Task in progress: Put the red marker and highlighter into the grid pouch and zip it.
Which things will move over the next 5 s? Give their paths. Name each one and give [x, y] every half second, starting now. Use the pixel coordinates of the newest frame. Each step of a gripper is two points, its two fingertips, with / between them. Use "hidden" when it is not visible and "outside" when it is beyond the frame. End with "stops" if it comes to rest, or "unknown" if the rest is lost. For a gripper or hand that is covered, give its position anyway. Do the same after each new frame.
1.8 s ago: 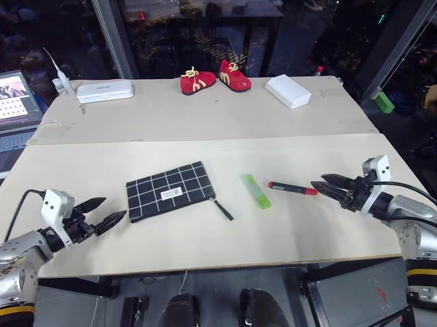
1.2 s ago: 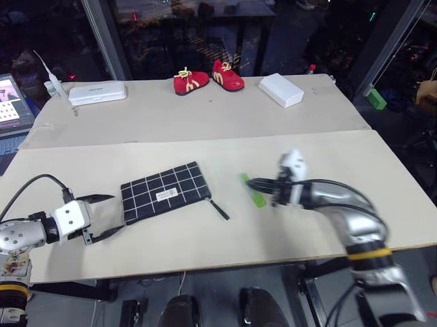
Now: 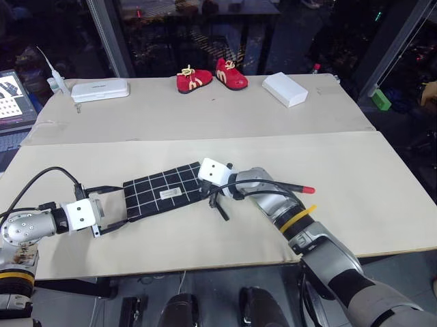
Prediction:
black grid pouch: [167, 191] [168, 190] [169, 188] [172, 184] [179, 178] [184, 170] [182, 170] [180, 170] [180, 170] [178, 168] [177, 165]
left gripper: [124, 188]/[134, 217] [135, 193]/[142, 214] [145, 199]/[148, 210] [155, 197]/[156, 200] [160, 187]/[162, 191] [166, 179]/[168, 183] [164, 181]/[166, 184] [161, 182]/[163, 185] [161, 181]/[163, 185] [162, 179]/[164, 182] [164, 178]/[166, 182]
right gripper: [201, 187]/[199, 190] [203, 187]/[201, 190] [204, 187]/[202, 190] [209, 185]/[205, 189] [219, 176]/[211, 182] [230, 168]/[218, 176] [230, 170]/[218, 179] [229, 173]/[218, 181] [218, 177]/[213, 180] [191, 178]/[188, 181] [185, 174]/[178, 184]

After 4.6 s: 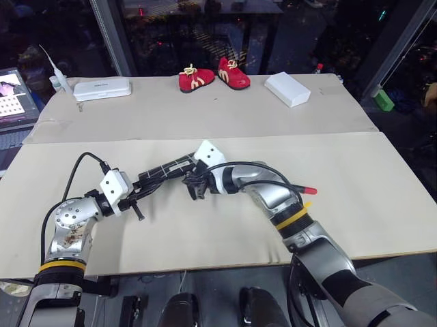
black grid pouch: [178, 168] [177, 165] [180, 166] [187, 171] [190, 172] [190, 172] [191, 172] [191, 172] [191, 172] [185, 172] [186, 173]
red and black marker: [294, 188] [294, 188] [294, 188] [294, 188] [294, 188] [293, 189] [280, 186] [261, 181] [241, 176] hidden hidden
right gripper: [185, 178]/[182, 181] [186, 173]/[177, 184] [222, 169]/[209, 187] [290, 169]/[275, 185] [299, 178]/[285, 192] [294, 186]/[289, 193] [282, 183]/[278, 189] [263, 178]/[260, 184] [244, 172]/[242, 179] [202, 174]/[200, 179] [188, 171]/[185, 185]

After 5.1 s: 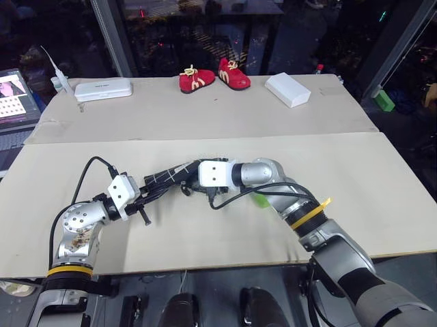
green highlighter: [256, 191] [256, 191] [256, 191] [256, 190] [254, 185] [245, 179] [236, 179] hidden hidden hidden hidden
right gripper: [187, 170]/[183, 186] [234, 168]/[227, 189] [256, 185]/[244, 198] [257, 185]/[246, 196] [257, 183]/[249, 191] [246, 174]/[242, 186] [236, 173]/[233, 184] [229, 167]/[226, 181] [226, 159]/[222, 179] [223, 151]/[217, 176] [230, 192]/[223, 213]

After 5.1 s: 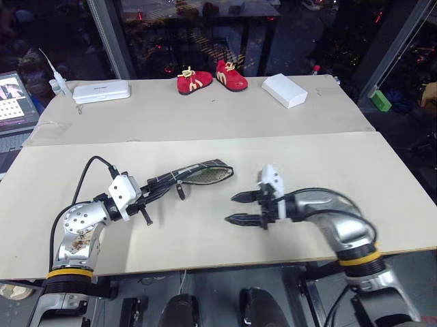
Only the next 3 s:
black grid pouch: [191, 175] [191, 172] [193, 171] [196, 171] [202, 171] [200, 174] [220, 183]
left gripper: [169, 183]/[171, 187] [172, 182]/[174, 186] [174, 181]/[176, 185] [176, 183]/[178, 186] [181, 185]/[183, 189] [178, 185]/[180, 188] [201, 188]/[205, 193]
right gripper: [231, 199]/[225, 219] [196, 181]/[185, 196] [185, 180]/[177, 190] [201, 178]/[199, 181] [246, 171]/[244, 175] [265, 177]/[252, 190] [300, 189]/[288, 205]

